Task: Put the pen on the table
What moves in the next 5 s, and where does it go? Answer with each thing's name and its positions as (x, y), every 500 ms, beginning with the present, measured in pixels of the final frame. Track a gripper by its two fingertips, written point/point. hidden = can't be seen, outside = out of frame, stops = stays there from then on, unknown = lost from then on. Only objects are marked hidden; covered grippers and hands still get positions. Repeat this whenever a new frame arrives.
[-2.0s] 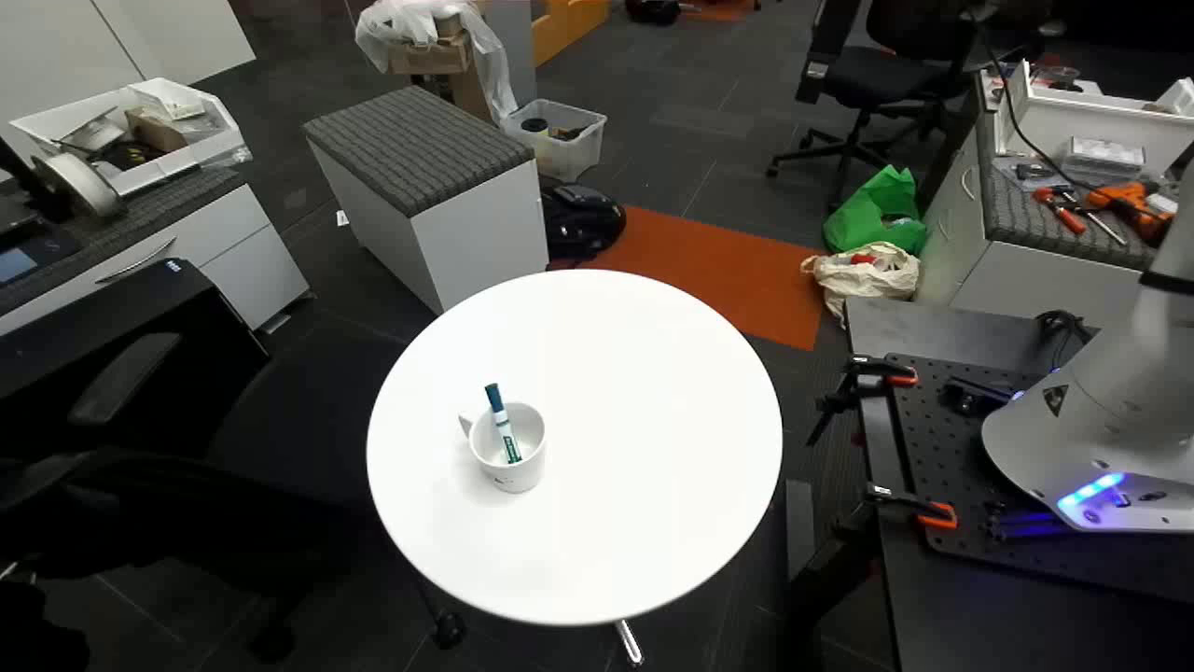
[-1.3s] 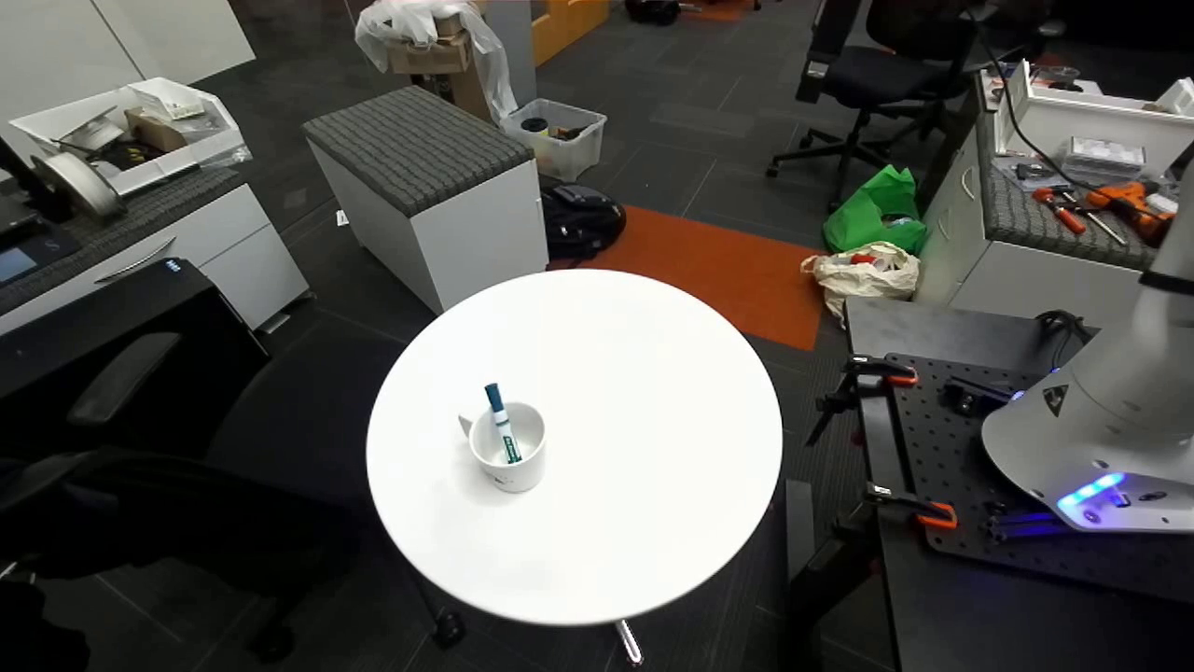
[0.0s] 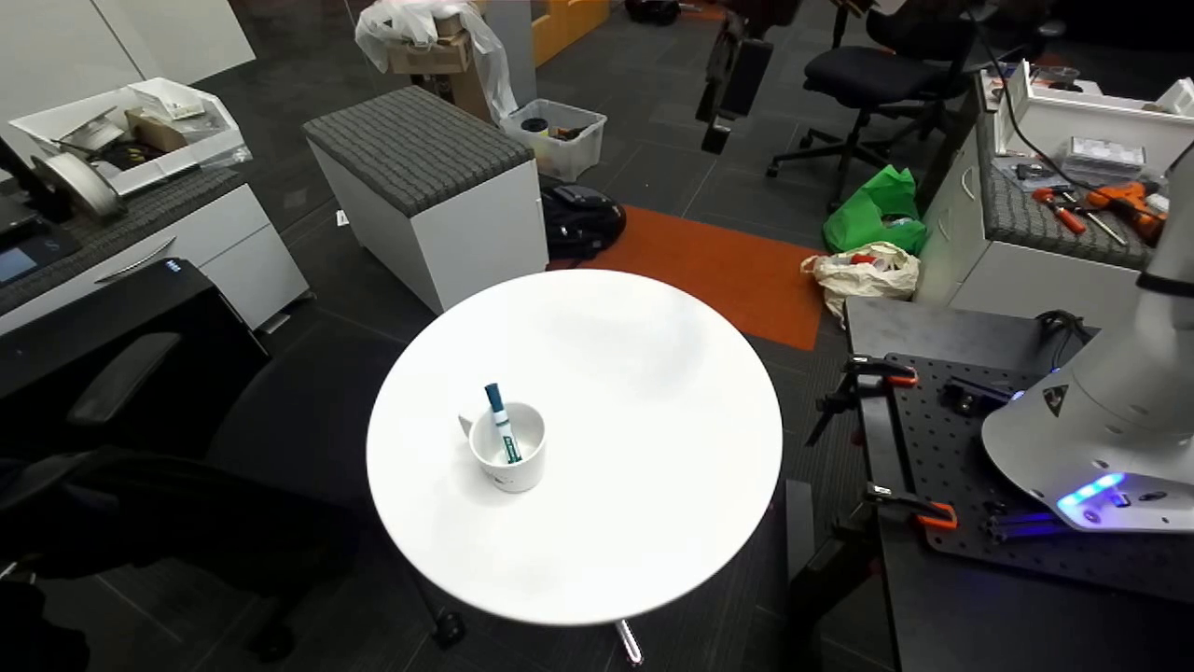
gripper: (701, 119)/(708, 148) (681, 161)/(708, 189) (647, 194)/(672, 225) (619, 236)/(616, 273) (606, 270)/(594, 313) (576, 289)/(569, 337) (556, 299)/(547, 349) (558, 291)/(552, 339) (545, 306)/(547, 352) (514, 334)/(519, 381) (492, 347)/(494, 392)

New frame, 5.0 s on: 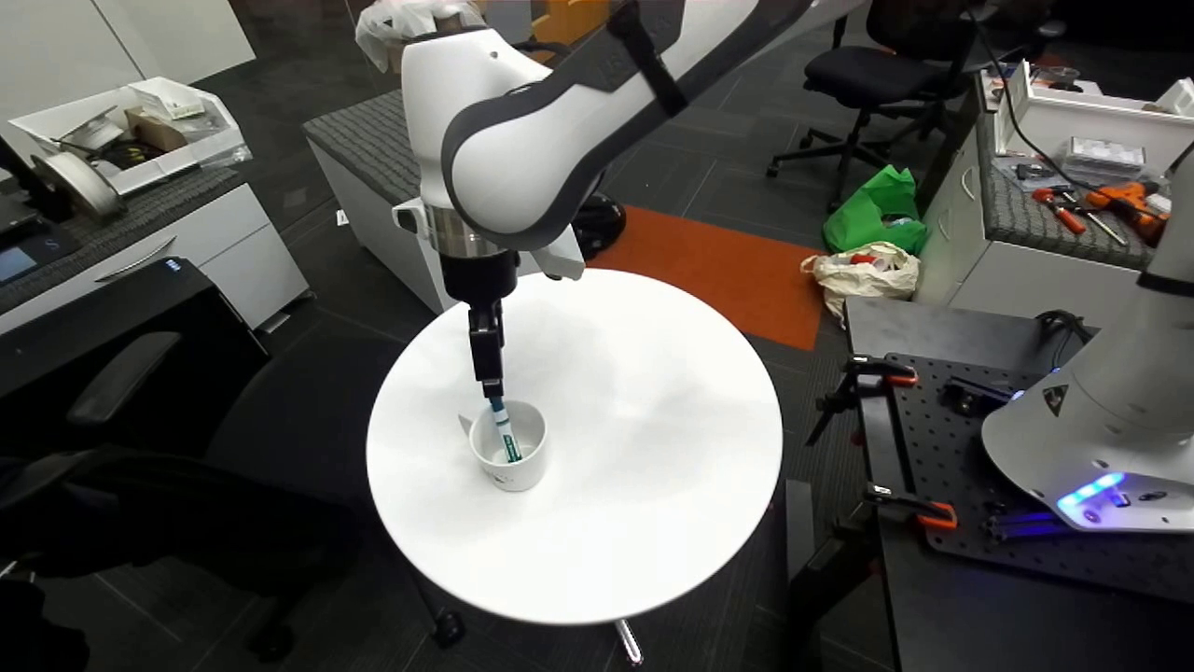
gripper: (492, 347)/(494, 392) (479, 357)/(479, 400) (492, 363)/(492, 404) (496, 367)/(496, 406) (495, 378)/(495, 416) (489, 387)/(488, 420) (487, 389)/(486, 417) (490, 388)/(489, 413) (489, 399)/(488, 408) (488, 400)/(487, 409) (495, 392)/(495, 402)

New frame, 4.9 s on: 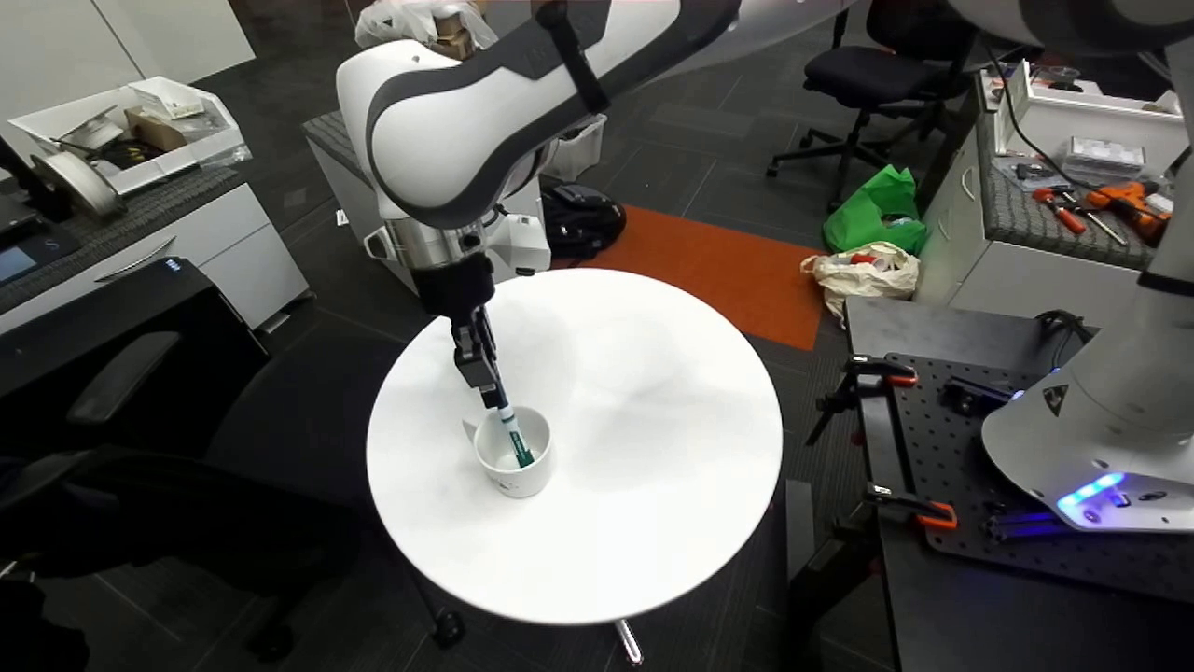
green and white marker pen: (513, 429) (512, 417) (511, 405) (509, 373) (507, 337) (512, 294) (529, 286) (536, 304) (544, 328) (562, 335) (580, 343)
gripper: (493, 395)/(494, 404) (498, 379)/(499, 389) (496, 364)/(497, 375) (499, 342)/(500, 353) (499, 299)/(499, 311) (514, 250)/(511, 260) (536, 234)/(531, 243) (542, 274)/(536, 283) (537, 297)/(531, 307) (547, 289)/(529, 322) (563, 309)/(542, 353)

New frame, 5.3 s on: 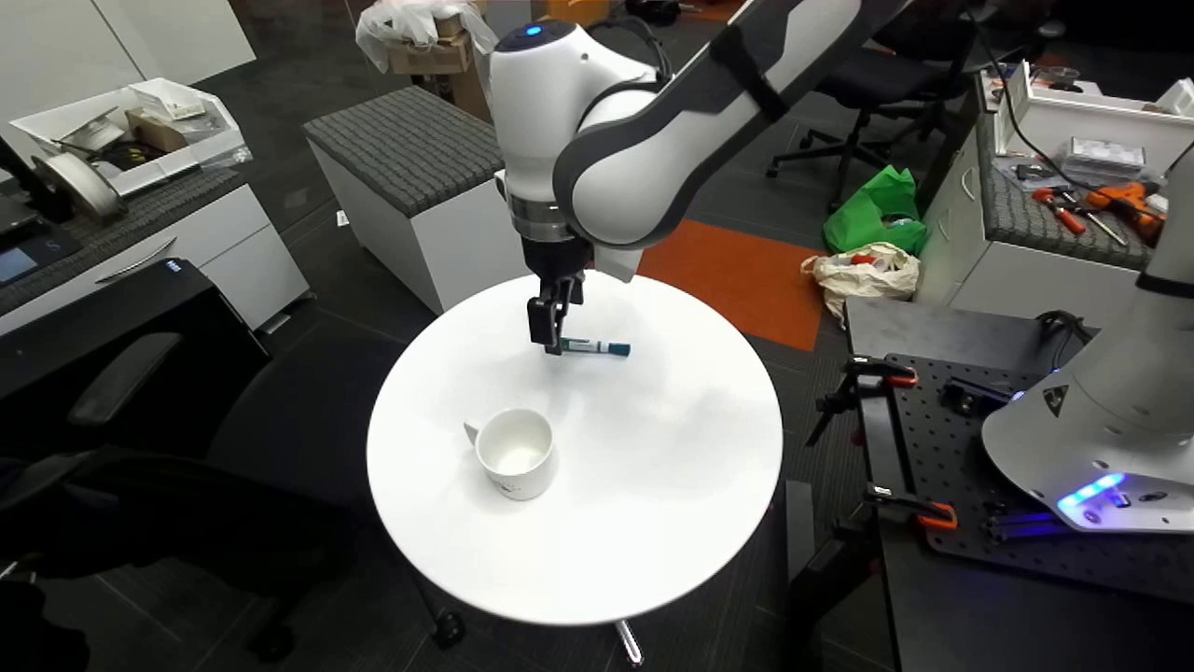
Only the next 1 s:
gripper: (573, 303)/(554, 349) (585, 279)/(567, 327) (584, 270)/(567, 318)

